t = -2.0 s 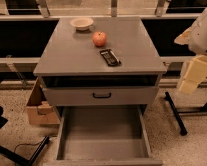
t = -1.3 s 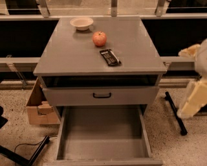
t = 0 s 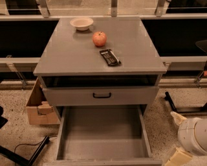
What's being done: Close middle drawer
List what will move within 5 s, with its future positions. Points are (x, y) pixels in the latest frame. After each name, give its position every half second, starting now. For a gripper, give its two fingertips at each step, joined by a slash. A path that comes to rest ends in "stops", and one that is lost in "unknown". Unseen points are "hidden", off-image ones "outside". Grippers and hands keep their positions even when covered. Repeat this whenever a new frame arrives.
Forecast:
grey drawer with black handle: (103, 138) (103, 138) (103, 138) (103, 138) (103, 138) (103, 138) (103, 135) (102, 129) (102, 127) (102, 125) (102, 121)
robot gripper: (171, 113)/(164, 165) (166, 122)/(158, 165) (162, 146)/(156, 165) (158, 164)/(152, 165) outside (129, 165)/(129, 165) (127, 165)/(127, 165) (124, 157)/(124, 159) (122, 155)/(122, 157) (121, 149)/(121, 151) (119, 143)/(119, 145)

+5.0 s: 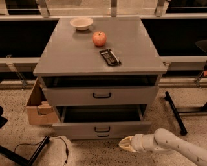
grey drawer with black handle: (102, 121) (102, 120) (102, 119) (102, 118) stops
robot gripper: (119, 143)/(119, 145) (119, 136)/(119, 138) (120, 129)/(120, 131) (120, 124)/(120, 126) (120, 122)/(120, 133) (120, 119)/(121, 139) (120, 120)/(118, 132) (121, 131)/(121, 136) (124, 141)/(125, 143) (130, 145)/(131, 147) (137, 141)/(138, 143)

